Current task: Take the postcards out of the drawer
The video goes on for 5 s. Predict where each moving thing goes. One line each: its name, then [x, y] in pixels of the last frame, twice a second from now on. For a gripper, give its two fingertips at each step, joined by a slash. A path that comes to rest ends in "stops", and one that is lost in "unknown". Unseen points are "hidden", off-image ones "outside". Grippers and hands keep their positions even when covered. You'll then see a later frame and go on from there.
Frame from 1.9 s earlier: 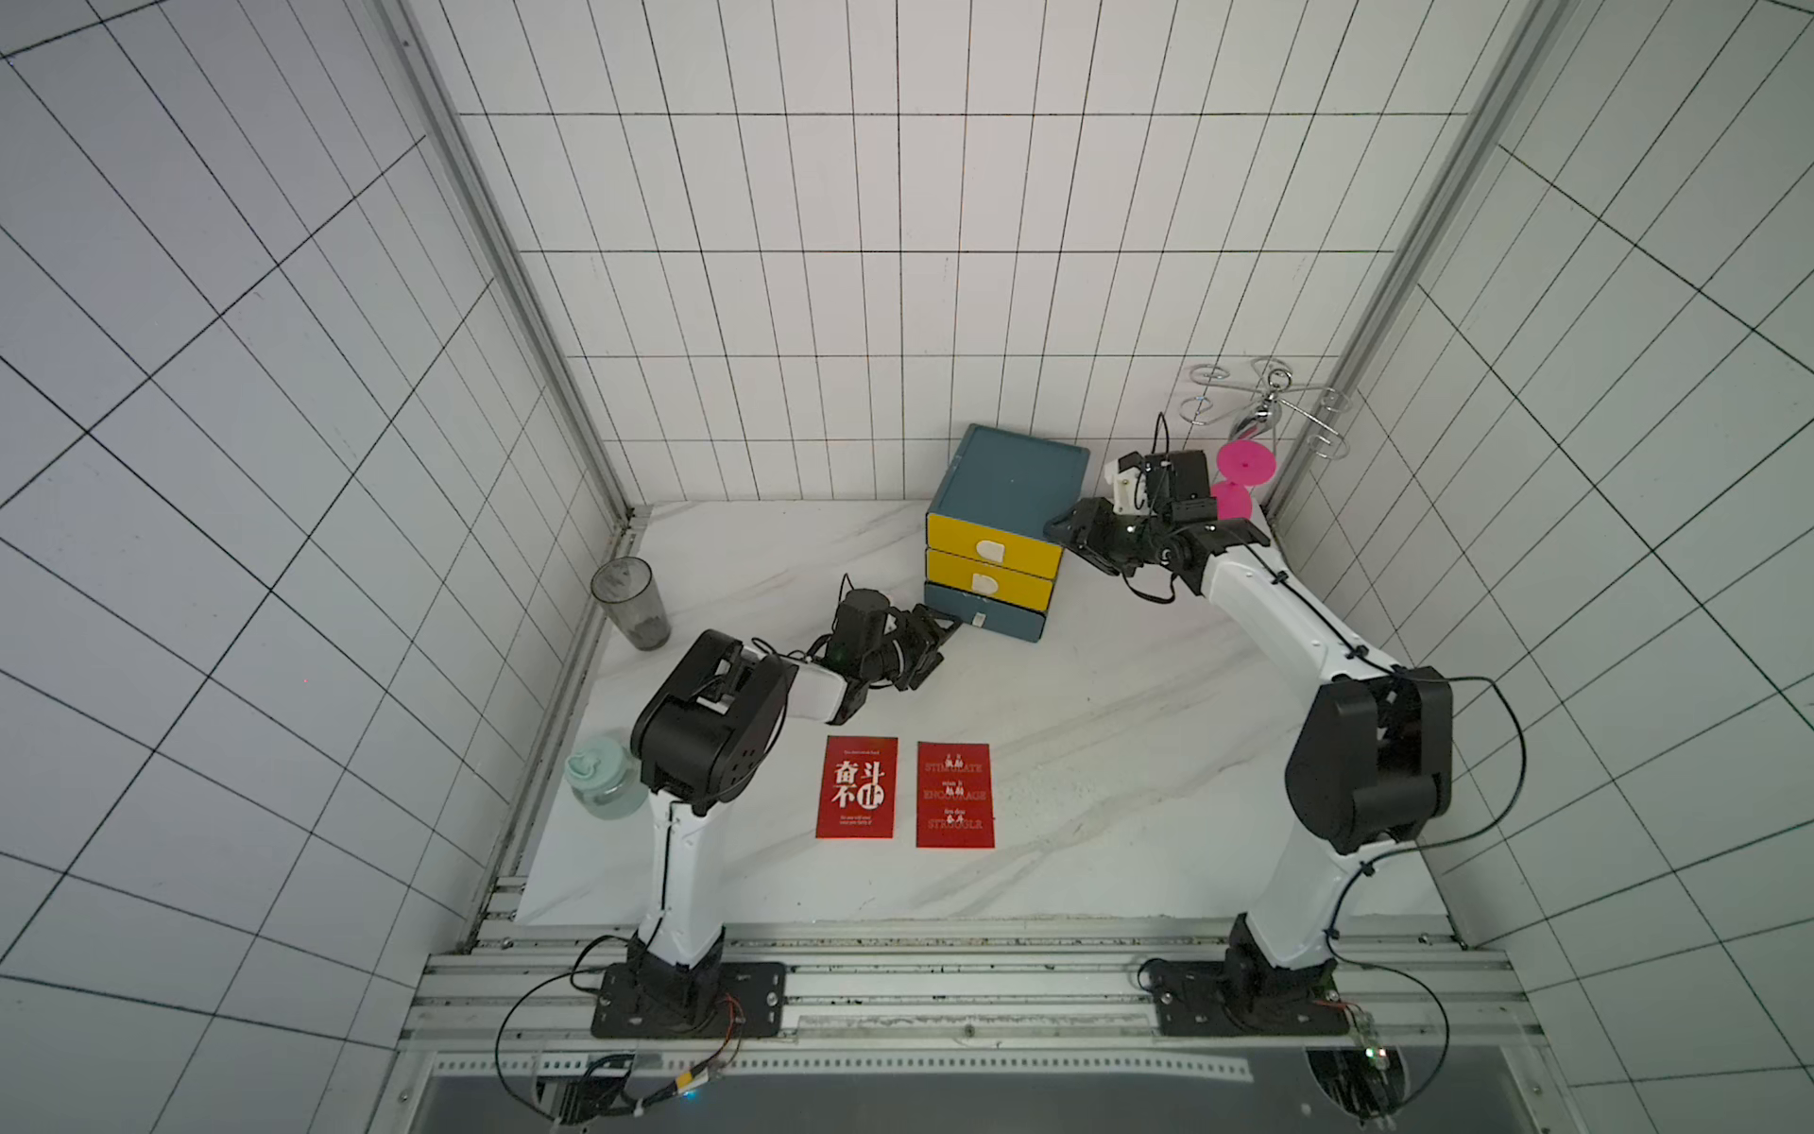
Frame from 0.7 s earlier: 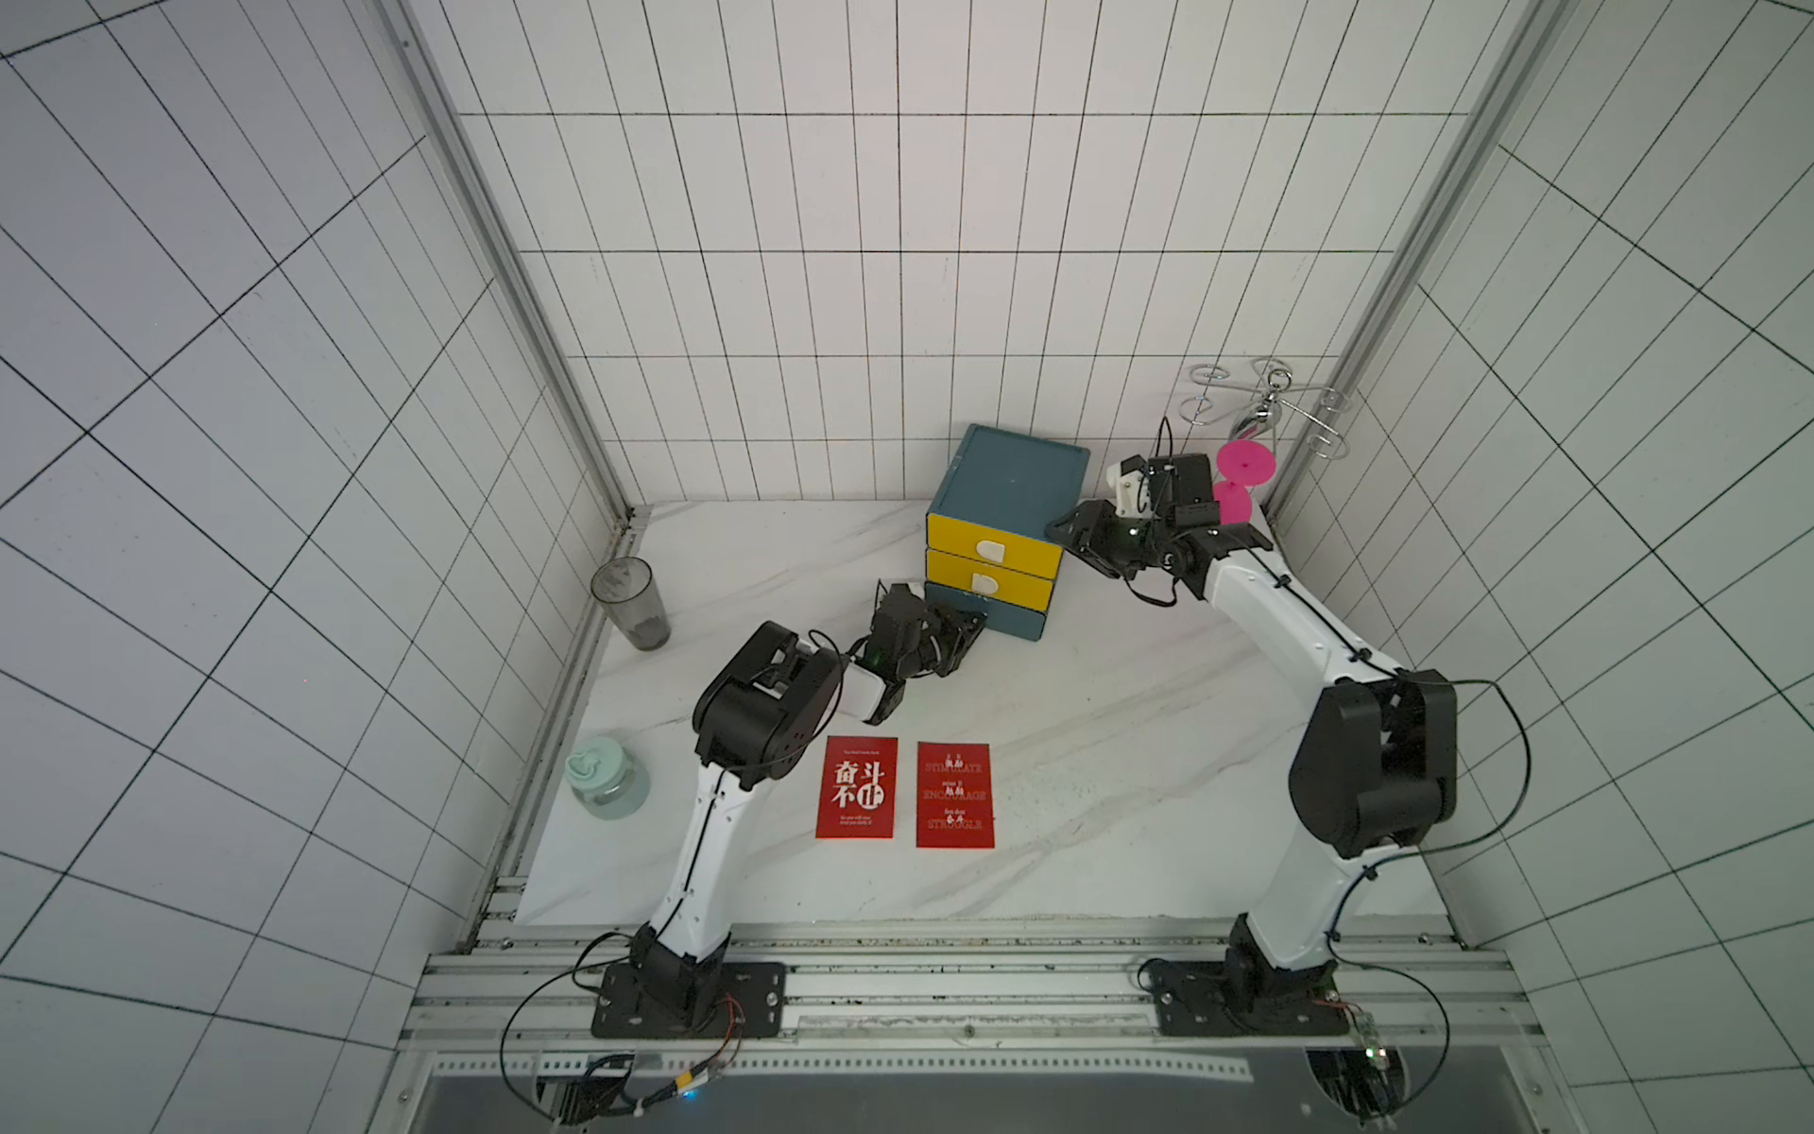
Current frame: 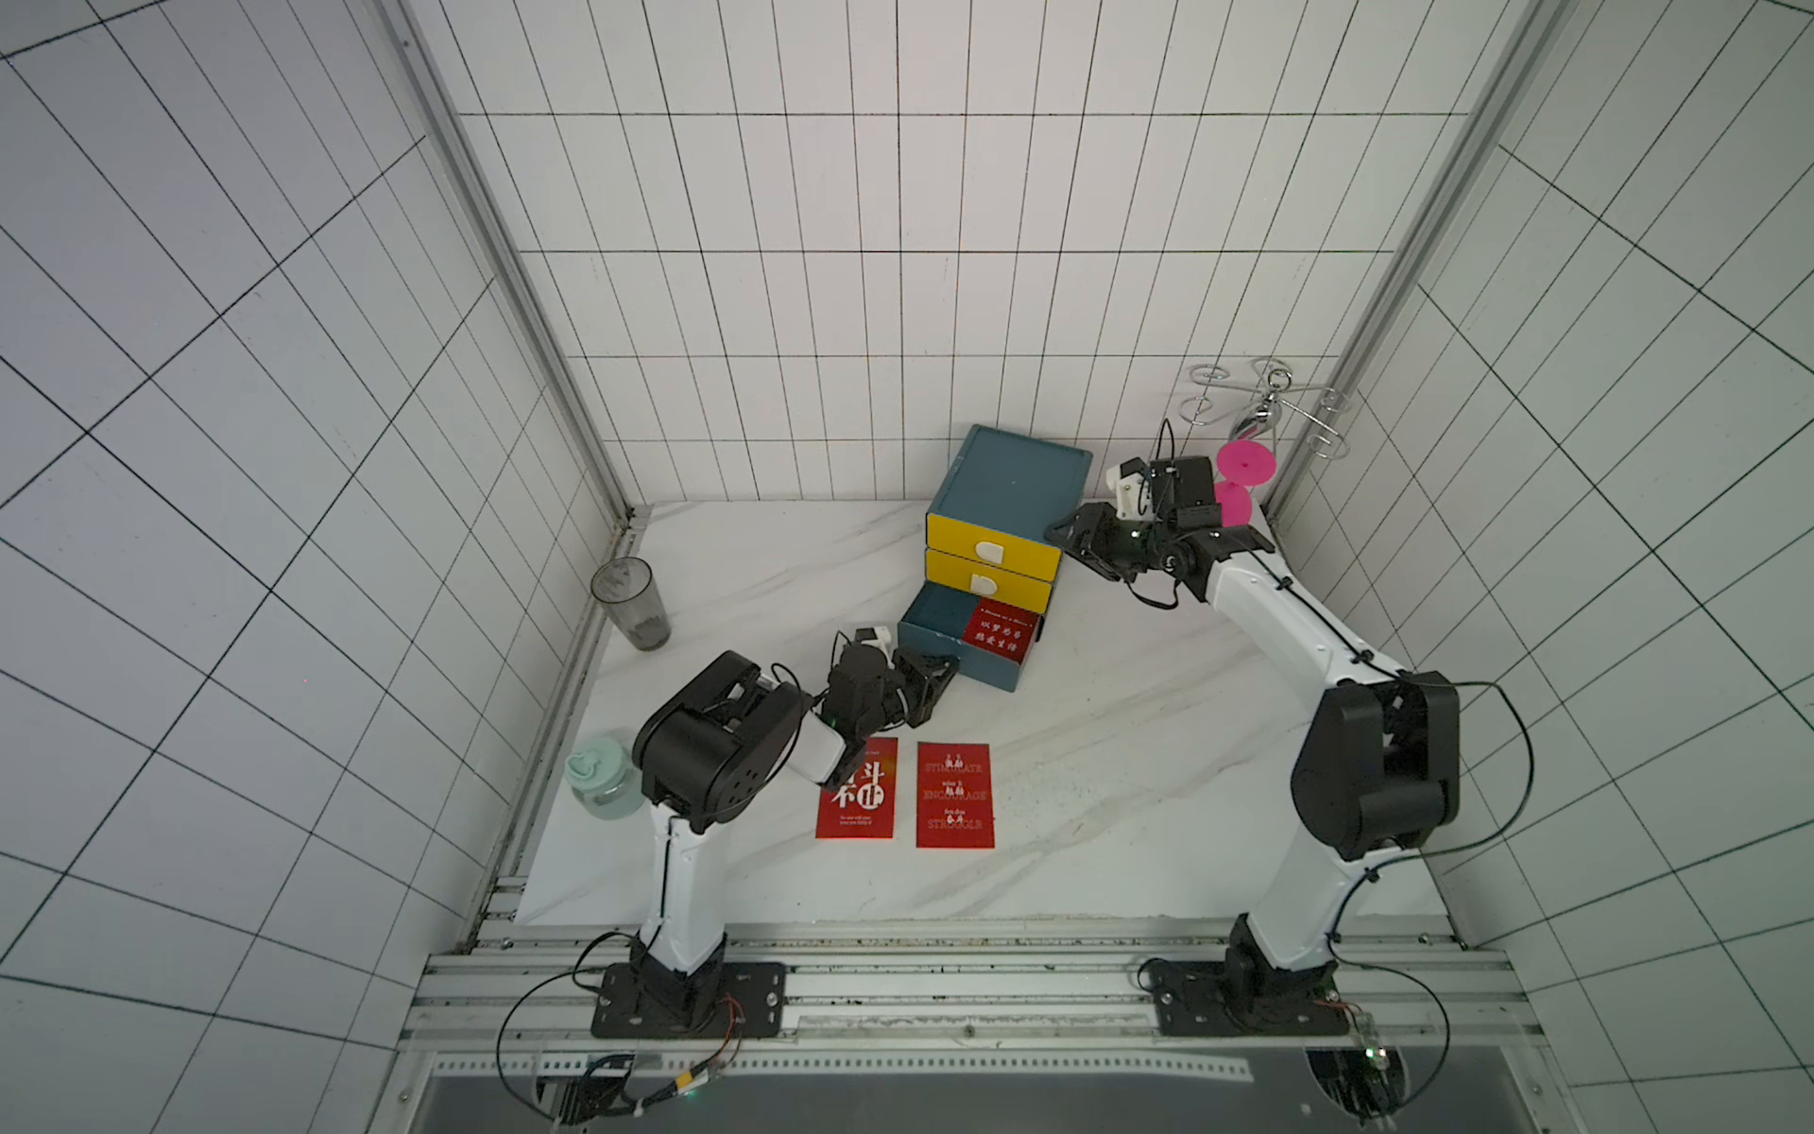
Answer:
robot's left gripper: [955, 661]/[956, 660] [952, 703]/[952, 702] [940, 721]/[946, 702] [919, 670]/[941, 646] [885, 652]/[926, 635] [920, 644]/[965, 643] [938, 659]/[984, 663] [944, 656]/[990, 662] [946, 655]/[992, 661] [952, 661]/[998, 664] [964, 661]/[1007, 657]
robot's right gripper: [1049, 533]/[1070, 549] [1050, 533]/[1071, 549] [1050, 533]/[1071, 549] [1067, 513]/[1098, 533] [1099, 518]/[1134, 537] [1063, 654]/[1098, 669] [1026, 662]/[1052, 674] [1020, 668]/[1037, 676] stops

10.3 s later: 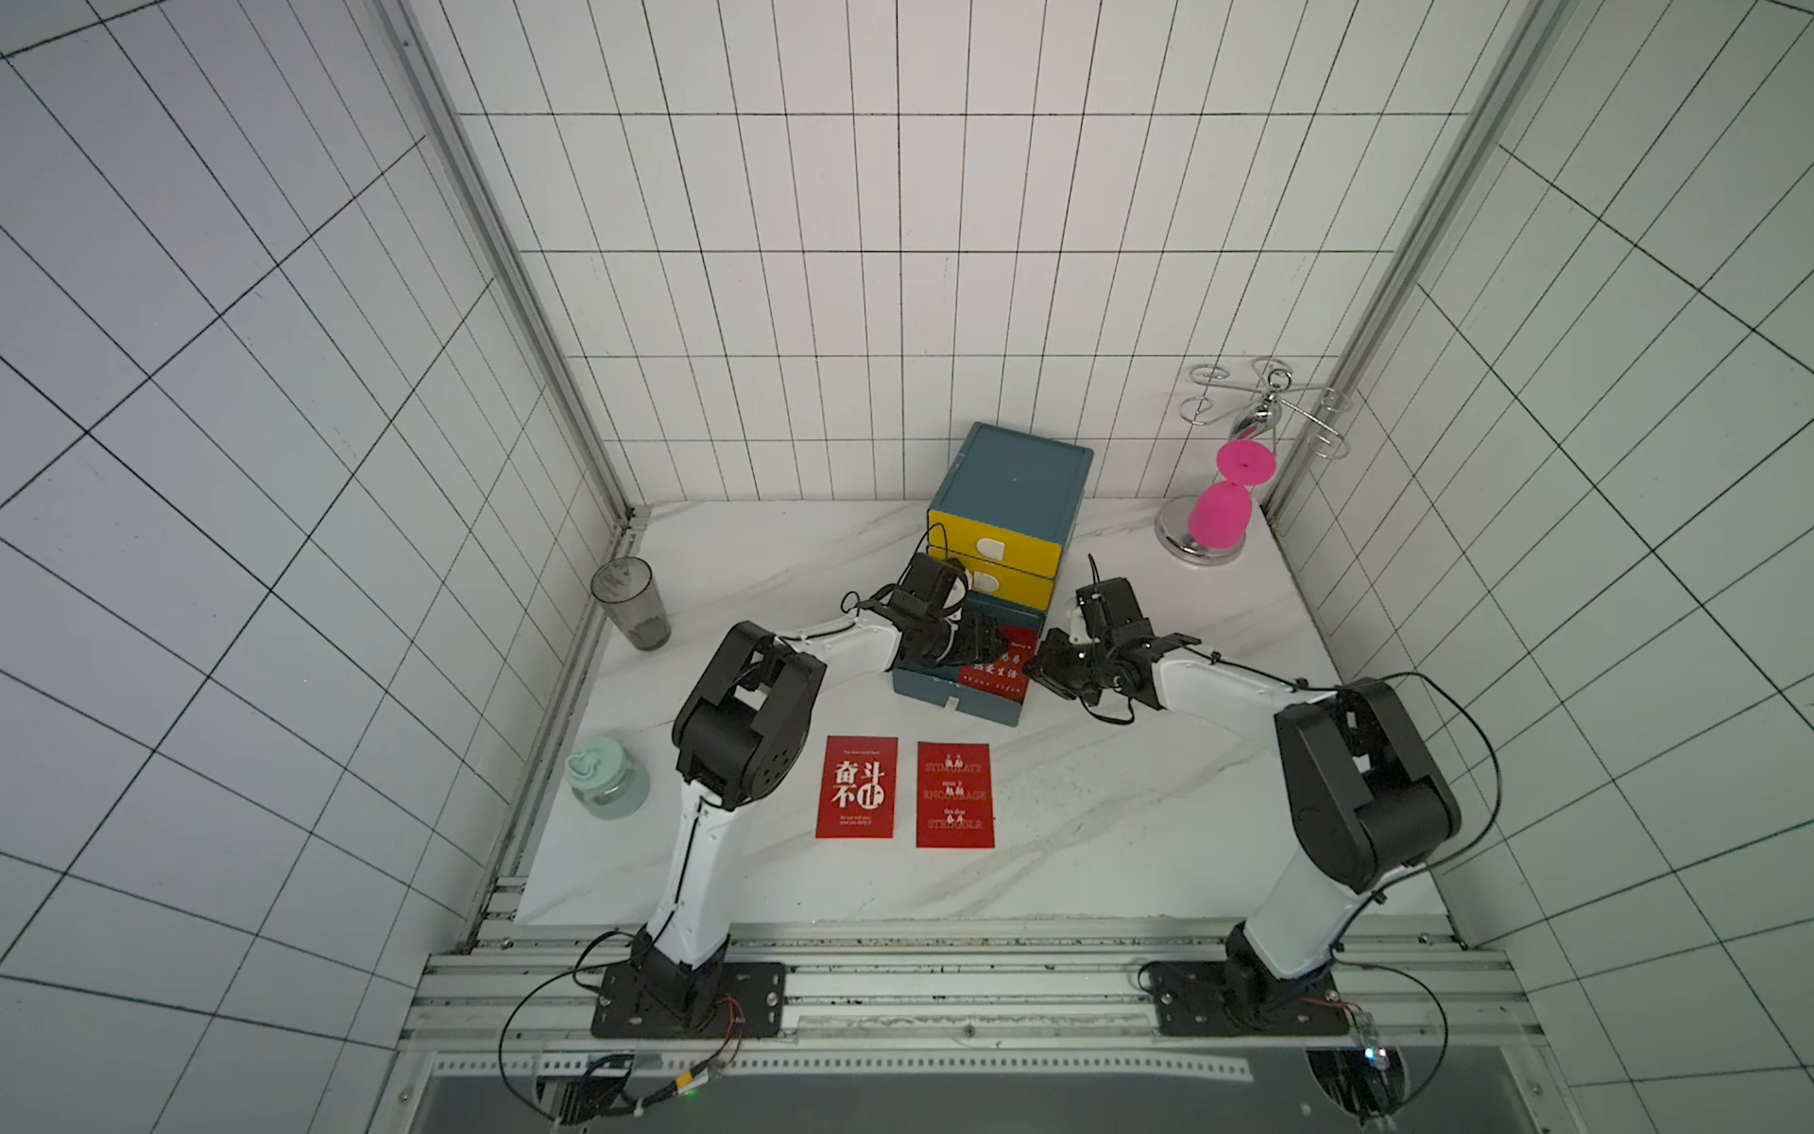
robot's left gripper: [969, 653]/[1009, 648] [974, 651]/[1010, 643] [975, 648]/[1010, 640] [983, 633]/[1016, 624] [988, 632]/[1017, 622] [996, 631]/[1019, 619] [1000, 641]/[1018, 629] [993, 646]/[1002, 640] [982, 648]/[983, 647] [969, 627]/[970, 627] [949, 652]/[950, 651]

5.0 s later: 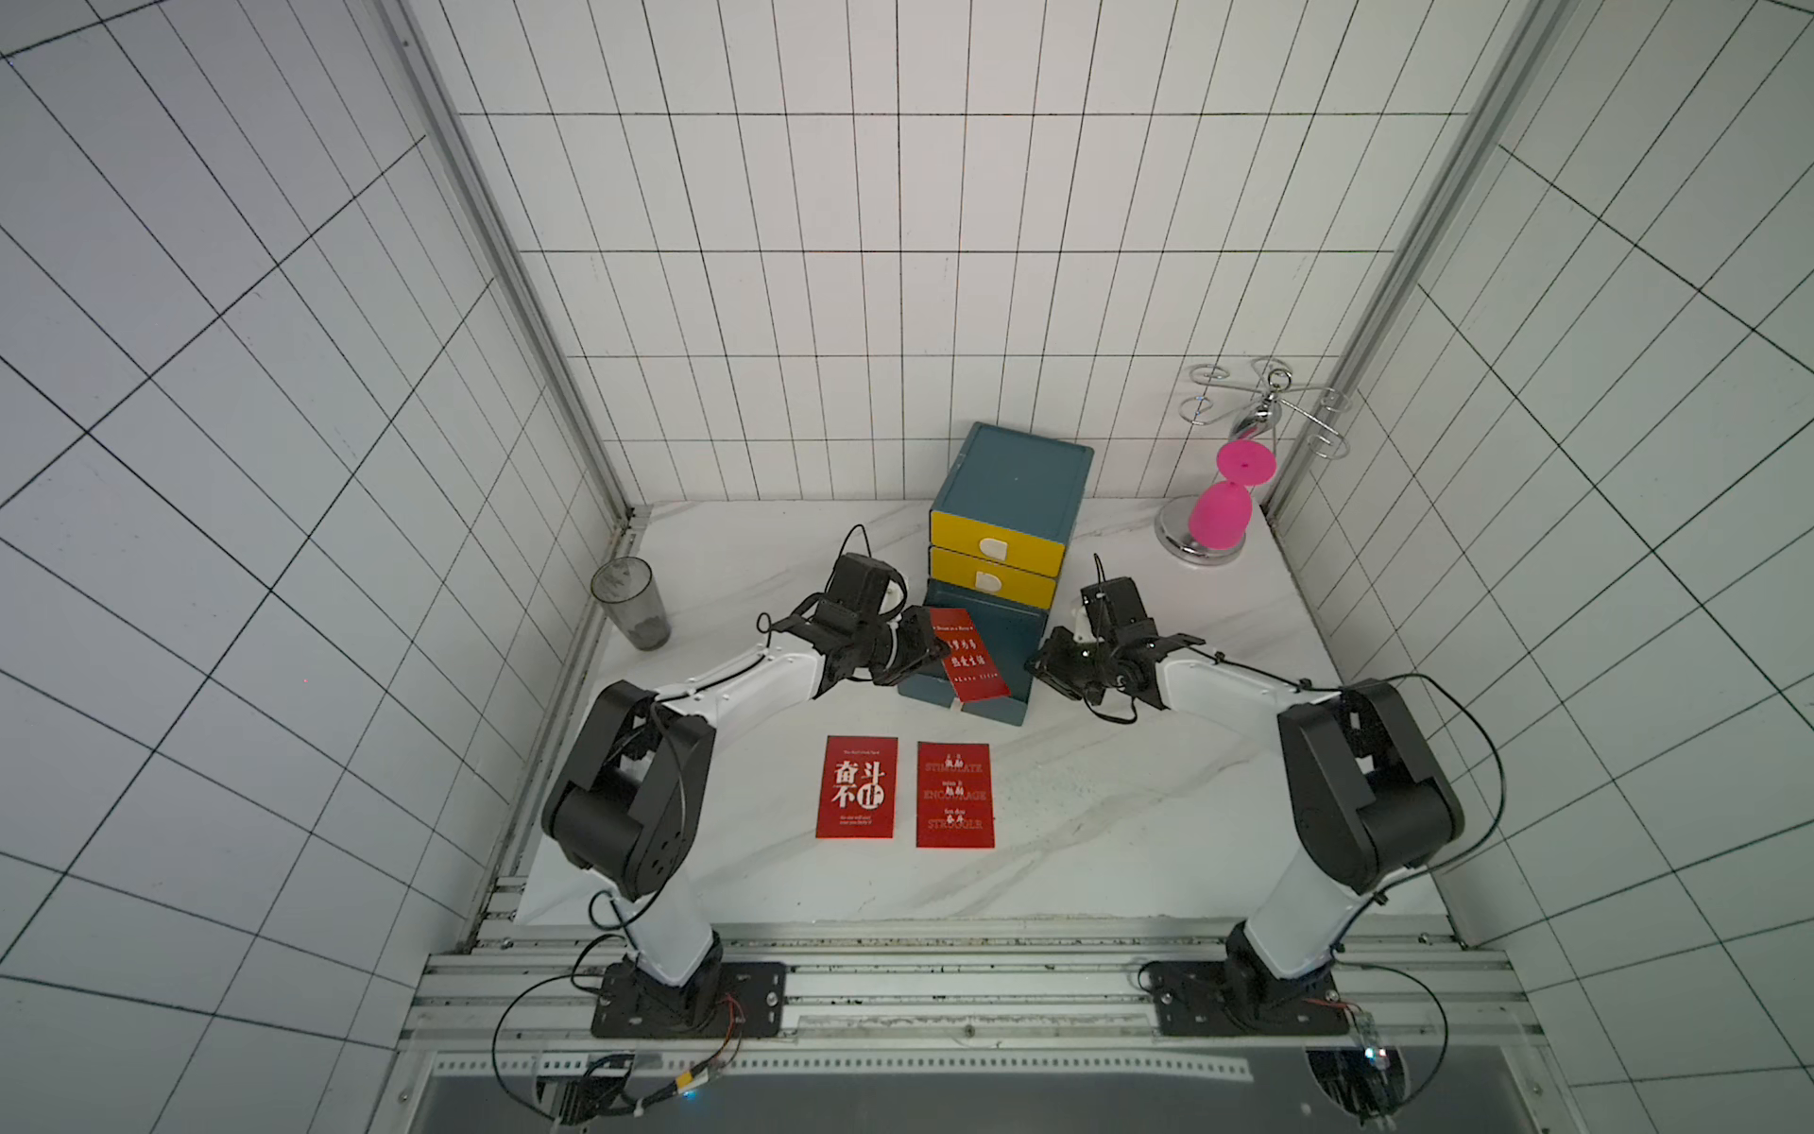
red postcard with rows of white text: [966, 655] [963, 659] [981, 687] [1005, 701] [1016, 706] [1027, 711] [1029, 719] [1040, 734] [1049, 738] [1050, 748] [1061, 773]
robot's left gripper: [949, 652]/[950, 651] [941, 650]/[941, 650] [962, 690]/[963, 690] [989, 704]/[990, 703] [998, 706]/[999, 706] [1004, 707]/[1005, 707] [1002, 718]/[1003, 718] [1013, 731]/[1014, 730] [1019, 734]/[1019, 733] [998, 729]/[1010, 722] [922, 718]/[941, 703]
robot's right gripper: [1025, 664]/[1037, 673] [1027, 641]/[1052, 656] [1066, 687]/[1091, 699] [1065, 743]/[1083, 757] [1064, 741]/[1079, 754] [1063, 741]/[1075, 752] [1065, 741]/[1076, 751] [1064, 731]/[1069, 737] [1066, 736]/[1067, 736] [1070, 743]/[1070, 744] [1080, 768]/[1081, 769]

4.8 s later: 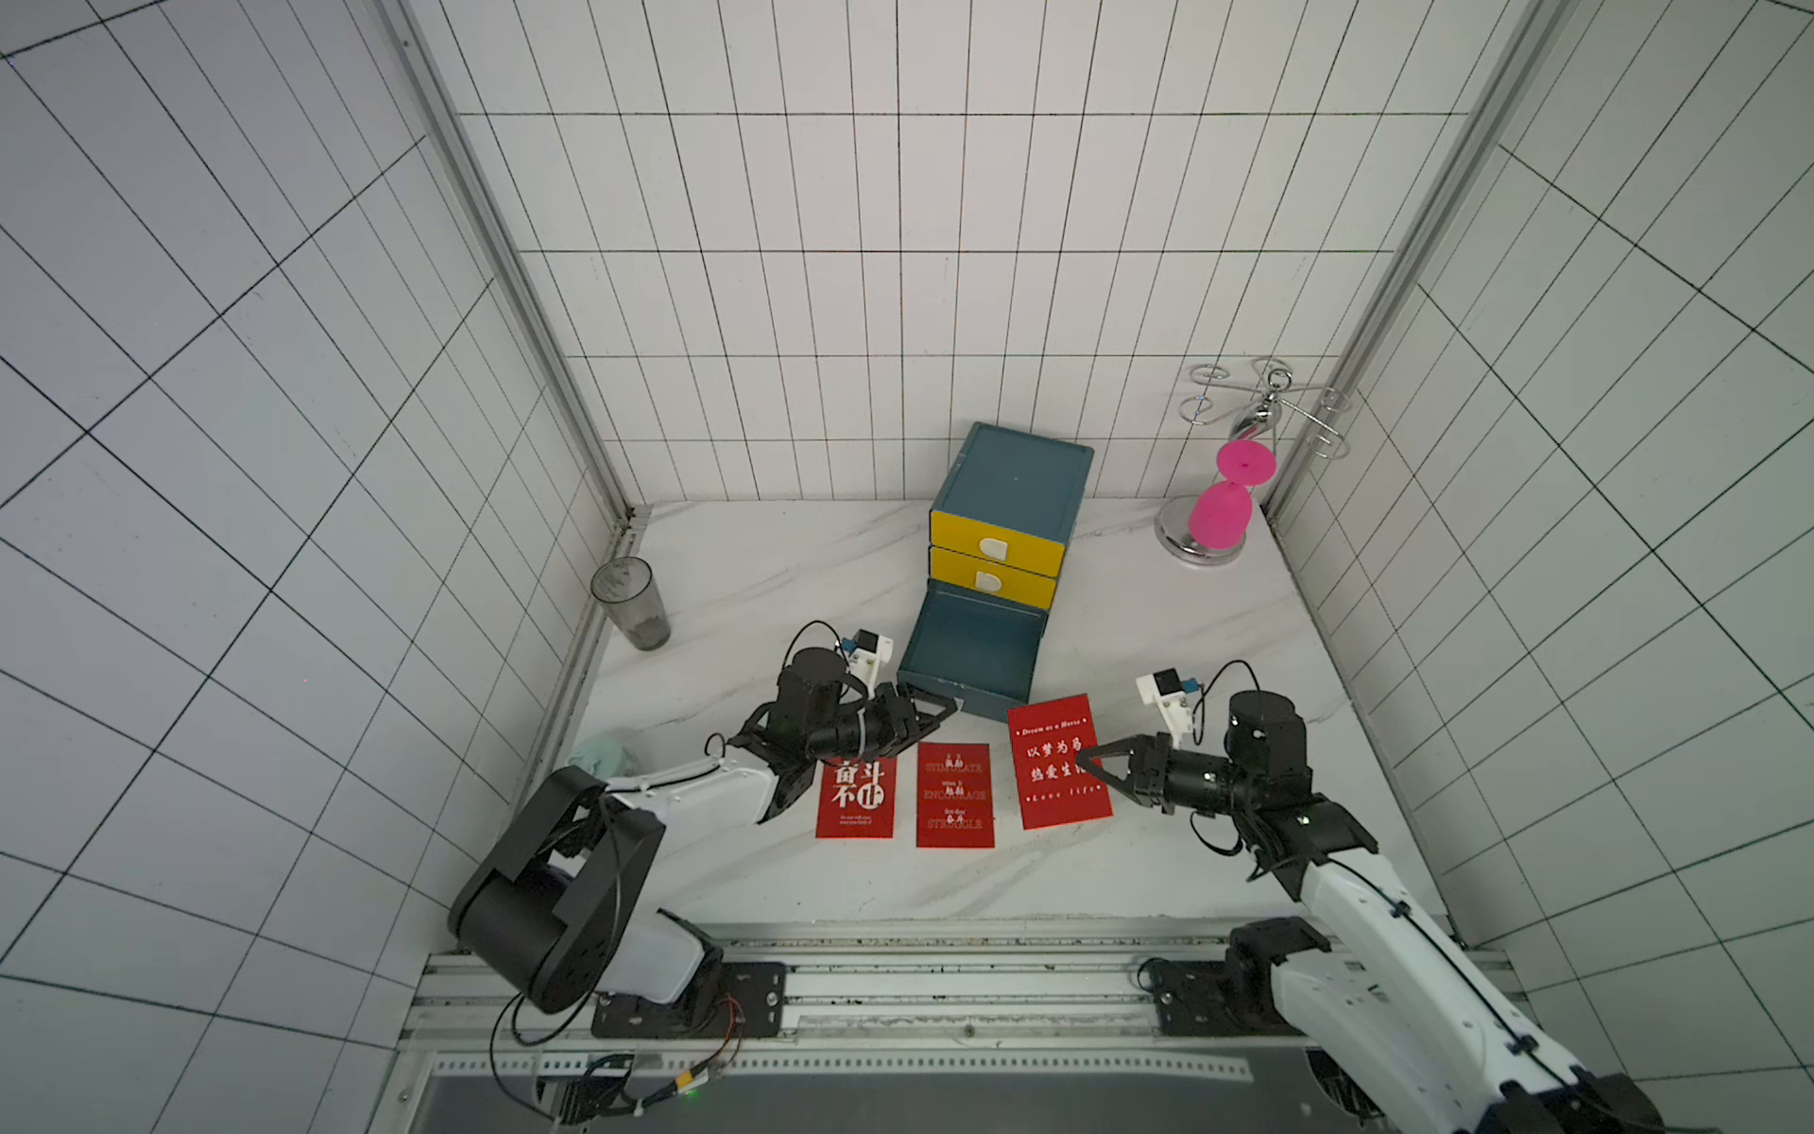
red postcard with rows of white text: [1057, 763] [1069, 794] [1077, 814] [1077, 814] [1054, 799] stops
robot's left gripper: [939, 720]/[955, 706] [898, 720]/[922, 703] [891, 720]/[918, 700] [888, 722]/[917, 701] [890, 725]/[918, 704] [890, 726]/[918, 704] [888, 720]/[919, 699] [884, 721]/[915, 701] stops
robot's right gripper: [1076, 757]/[1077, 758] [1085, 788]/[1086, 789] [1092, 808]/[1093, 809] [1092, 807]/[1094, 808] [1072, 797]/[1073, 798] [1071, 789]/[1084, 798] [1083, 800]/[1105, 812] [1089, 804]/[1115, 816] [1072, 777]/[1097, 788] [1061, 763]/[1085, 773] [1065, 758]/[1088, 768]

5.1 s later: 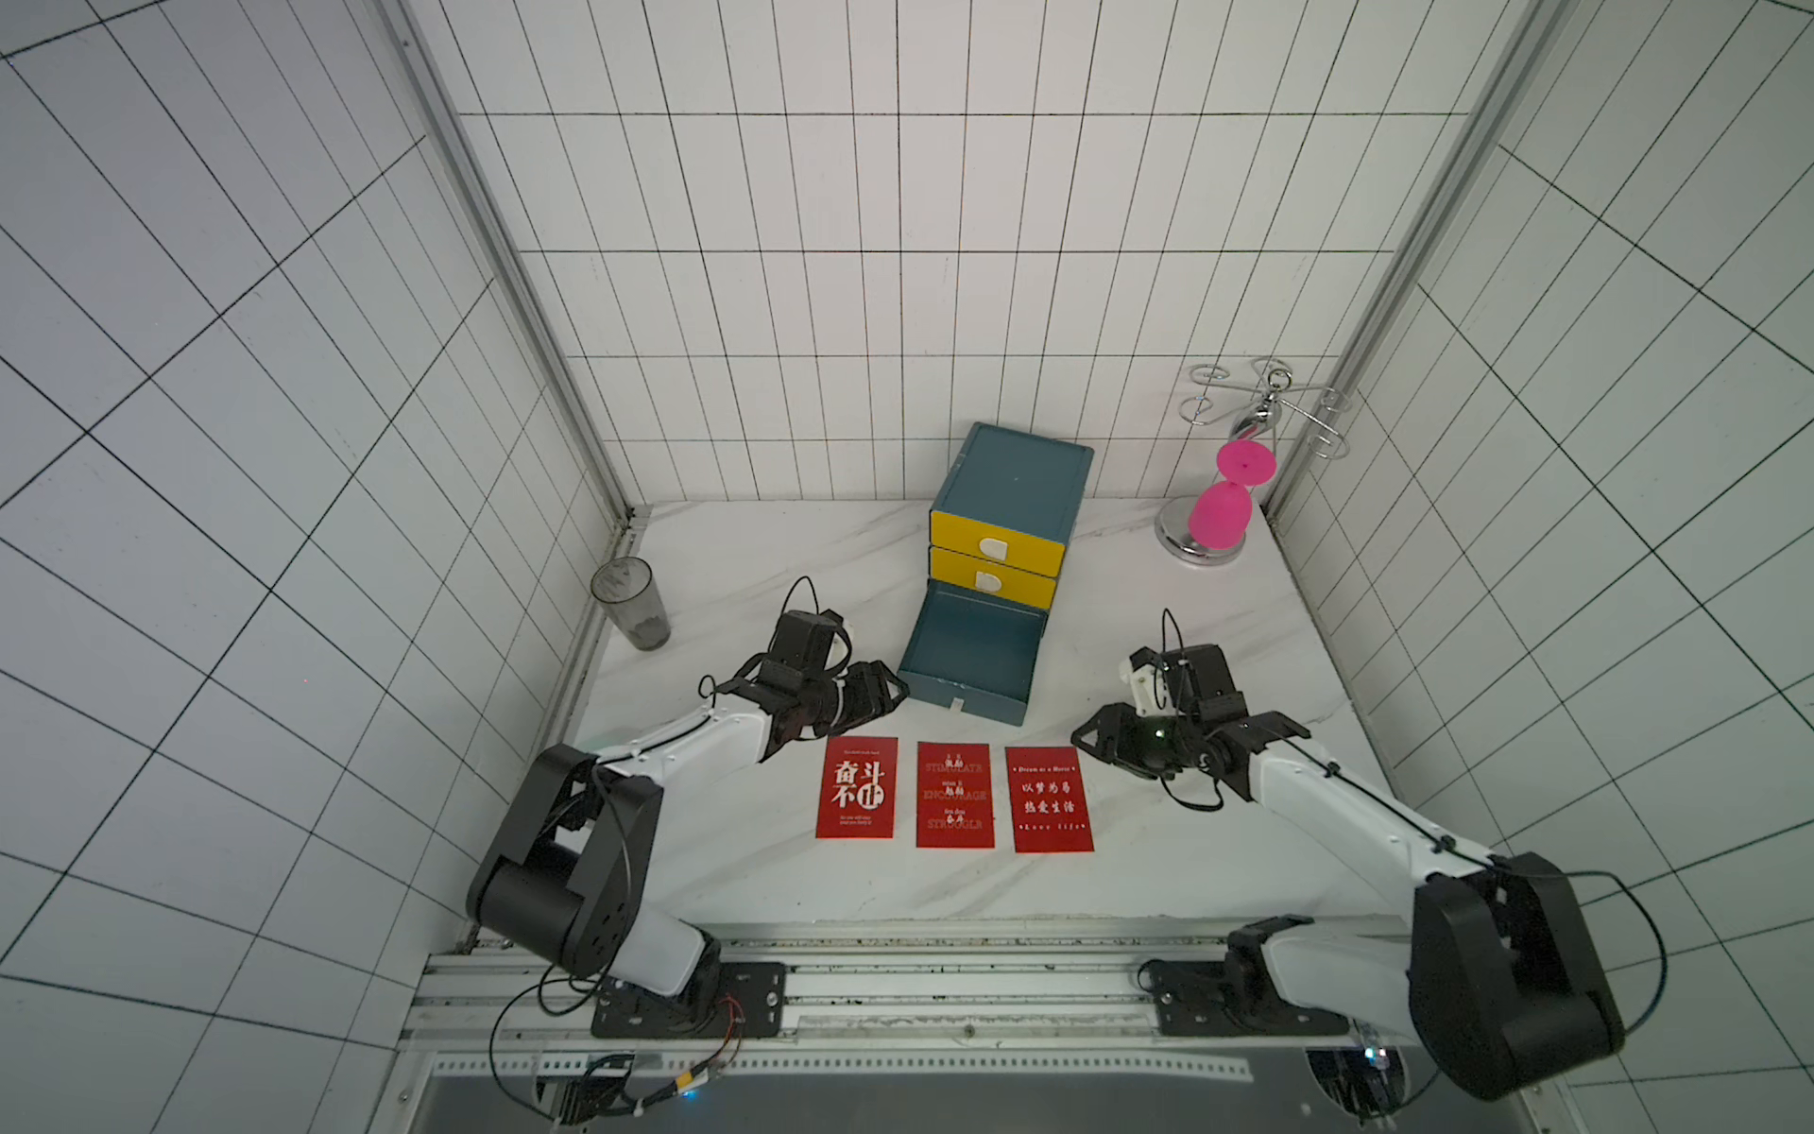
teal drawer: [972, 652] [972, 652] [972, 652] [969, 646] [969, 641] [977, 627] [986, 603] [994, 582] stops
robot's left gripper: [872, 707]/[906, 691] [869, 700]/[902, 690] [877, 690]/[910, 682] [885, 685]/[918, 677] [891, 677]/[924, 668] [903, 664]/[935, 653] [918, 645]/[947, 632] [924, 627]/[948, 608] [925, 622]/[948, 601] [915, 636]/[938, 613] [837, 599]/[870, 575]
robot's right gripper: [1072, 738]/[1095, 748] [1076, 604]/[1101, 613] [1059, 535]/[1087, 547] [1055, 525]/[1081, 537] stops

